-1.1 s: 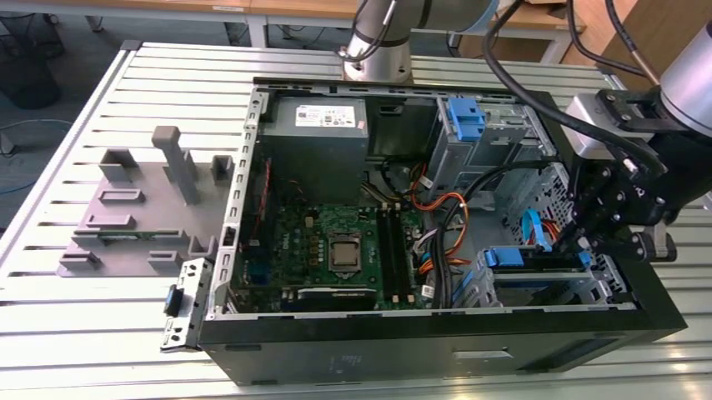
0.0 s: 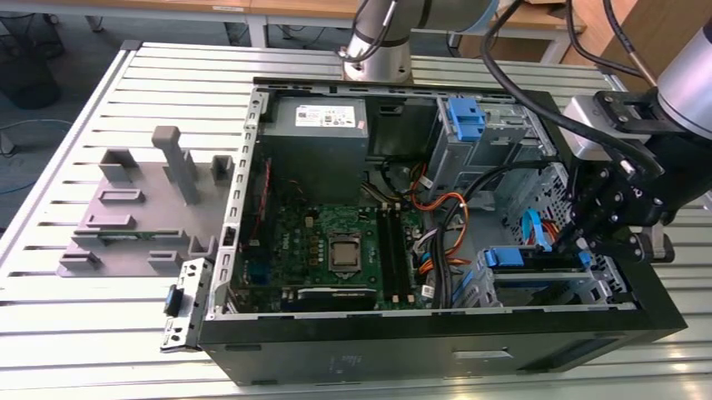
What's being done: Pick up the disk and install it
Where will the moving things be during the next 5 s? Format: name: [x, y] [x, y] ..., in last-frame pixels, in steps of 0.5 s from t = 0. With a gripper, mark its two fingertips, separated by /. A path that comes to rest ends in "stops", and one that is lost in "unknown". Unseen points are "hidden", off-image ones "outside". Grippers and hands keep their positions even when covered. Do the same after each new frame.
black robot gripper: [557, 250]/[553, 243] [557, 251]/[552, 244] [556, 251]/[551, 245] [555, 252]/[551, 246] [554, 252]/[551, 246] [554, 252]/[551, 246] [554, 252]/[551, 246] [554, 251]/[551, 244] [556, 248]/[553, 240] [560, 245]/[555, 236] [567, 242]/[560, 230]

